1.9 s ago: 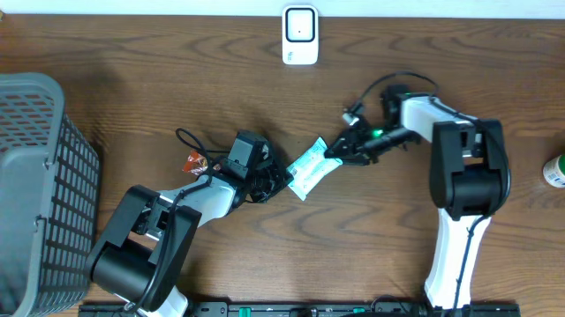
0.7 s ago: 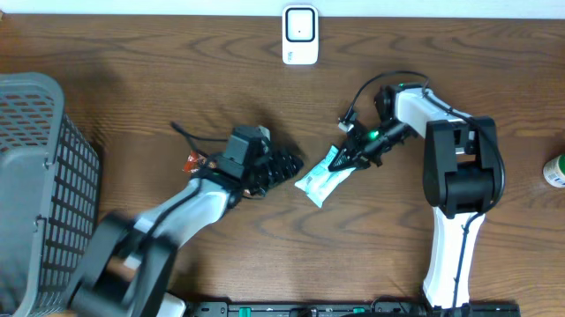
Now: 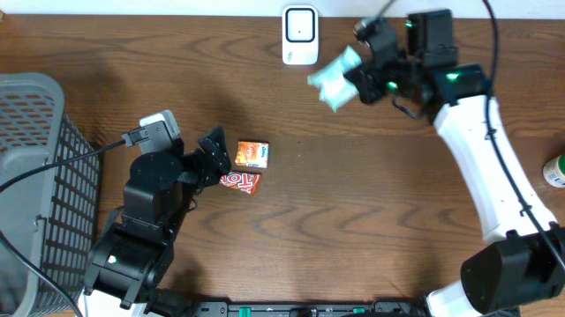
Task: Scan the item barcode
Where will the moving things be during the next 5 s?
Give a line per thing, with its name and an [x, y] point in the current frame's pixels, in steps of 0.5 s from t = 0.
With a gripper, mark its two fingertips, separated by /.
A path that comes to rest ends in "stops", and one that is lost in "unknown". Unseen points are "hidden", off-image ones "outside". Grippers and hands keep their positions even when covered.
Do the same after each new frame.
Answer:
light blue wipes packet: [337, 78] [324, 14] [308, 29] [323, 37] [350, 40] hidden hidden [532, 128] stops
robot's left gripper: [182, 135]/[219, 125] [181, 144]/[219, 133] [181, 145]/[219, 133] [181, 145]/[219, 133] [181, 145]/[219, 133] [181, 145]/[219, 134] [181, 145]/[219, 134] [181, 145]/[219, 133] [180, 145]/[219, 135] [102, 156]/[157, 148] [104, 178]/[158, 169]
robot's right gripper: [346, 70]/[347, 70] outside [314, 24]/[315, 23] [308, 38]/[308, 37] [374, 33]/[374, 32] [521, 93]/[522, 93] [516, 98]/outside [348, 71]/[384, 58] [282, 107]/[324, 104] [251, 132]/[293, 138] [239, 136]/[279, 144]

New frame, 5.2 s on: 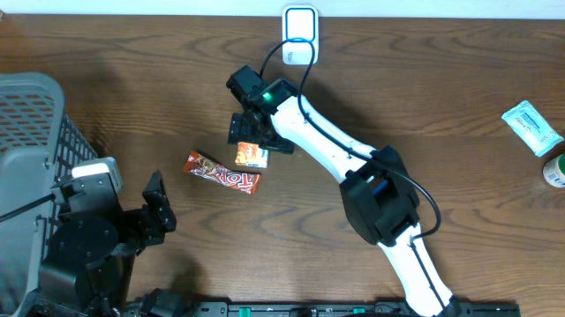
small orange box: [252, 154] [252, 154] [261, 159] [298, 154] [312, 143] [319, 129] [313, 98] hidden [304, 17] hidden hidden
robot's left gripper: [105, 179]/[159, 171] [105, 184]/[159, 176] [106, 193]/[160, 185] stops
robot's right gripper: [237, 139]/[276, 147] [231, 145]/[269, 151] [247, 152]/[270, 154] [286, 153]/[309, 154] [310, 139]/[332, 144] [305, 121]/[322, 125] [300, 39]/[318, 37] outside [298, 10]/[318, 6] [299, 30]/[315, 24] [419, 17]/[441, 6]

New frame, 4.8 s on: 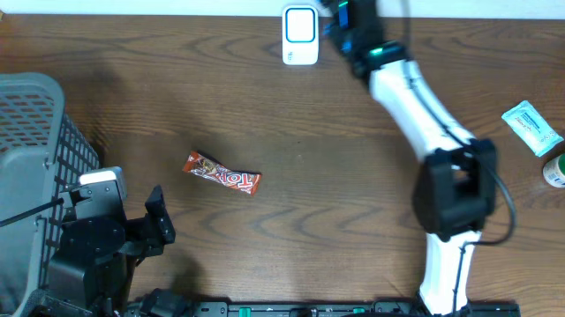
red candy bar: [222, 173] [222, 173] [222, 173] [222, 173] [222, 173] [222, 173] [222, 173] [222, 173] [220, 173] [228, 168] [271, 144]
robot's right gripper: [348, 17]/[366, 4] [502, 65]/[526, 63] [483, 59]/[525, 65] [345, 28]/[385, 14] [268, 109]/[302, 86] [246, 154]/[260, 139] [233, 191]/[256, 160] [238, 199]/[250, 175] [243, 194]/[253, 177] [240, 184]/[240, 184] [292, 142]/[292, 142]

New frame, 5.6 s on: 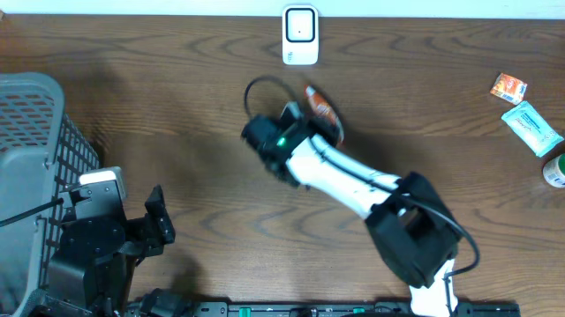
red candy bar: [324, 115] [301, 144] [278, 173] [265, 189] [269, 187] [272, 185] [272, 184] [275, 185] [283, 188] [288, 189] [288, 189]
robot's left gripper: [106, 194]/[160, 186] [106, 194]/[160, 186] [106, 194]/[160, 186] [106, 194]/[160, 186] [106, 194]/[160, 186] [107, 194]/[160, 186] [106, 194]/[160, 186] [106, 194]/[160, 186] [106, 192]/[160, 184] [122, 187]/[174, 181] [228, 162]/[234, 162]
robot's right gripper: [334, 132]/[334, 131] [298, 184]/[298, 184] [264, 231]/[262, 201] [261, 221]/[268, 201] [272, 200]/[292, 177] [277, 164]/[280, 162] [290, 190]/[290, 190] [291, 192]/[291, 192] [303, 183]/[303, 183] [301, 198]/[301, 198] [304, 200]/[304, 200]

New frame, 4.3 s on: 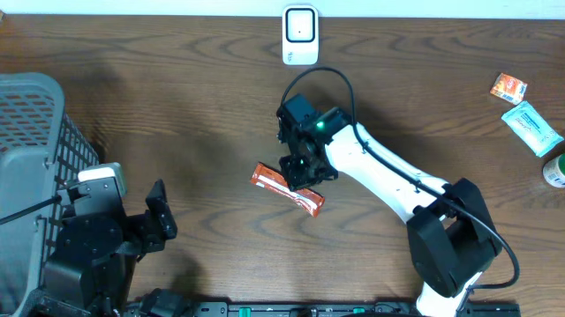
red candy bar: [288, 189] [288, 189] [288, 189] [290, 188] [291, 187] [292, 188] [293, 188] [292, 188] [305, 200] stops
robot's left gripper: [108, 188]/[162, 180] [167, 174]/[211, 172] [268, 167]/[269, 167] [272, 169]/[273, 168] [276, 171]/[277, 171] [282, 176]/[283, 176] [283, 174]/[284, 174] [284, 174]/[284, 174] [283, 174]/[284, 174] [291, 188]/[292, 188] [306, 191]/[306, 191]
robot's right gripper: [295, 184]/[295, 184] [304, 200]/[304, 200] [306, 198]/[306, 198] [306, 198]/[306, 198] [305, 199]/[305, 199] [304, 200]/[304, 200] [288, 185]/[288, 185] [310, 197]/[310, 197] [329, 210]/[329, 210] [321, 199]/[321, 199] [320, 198]/[320, 198]

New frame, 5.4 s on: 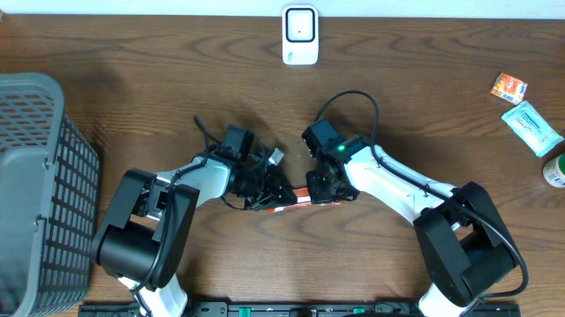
red candy bar: [304, 198] [304, 198] [302, 196] [293, 189] [289, 187] [286, 188] [282, 189] [284, 189] [280, 190] [284, 176] [298, 151]
robot's left gripper: [298, 197]/[299, 197] [295, 202]/[296, 201] [293, 203]/[293, 202] [279, 182]/[279, 181] [260, 155]/[262, 155] [233, 153]/[240, 152] [208, 179]/[217, 177] [206, 183]/[218, 181] [204, 194]/[219, 190] [195, 202]/[227, 195] [195, 202]/[228, 195]
robot's right gripper: [323, 196]/[323, 196] [329, 202]/[329, 202] [311, 177]/[347, 175] [319, 177]/[354, 176] [335, 160]/[340, 159] [315, 193]/[315, 193] [283, 217]/[303, 215] [280, 180]/[316, 184] [280, 186]/[281, 186] [293, 168]/[293, 168] [299, 140]/[299, 140]

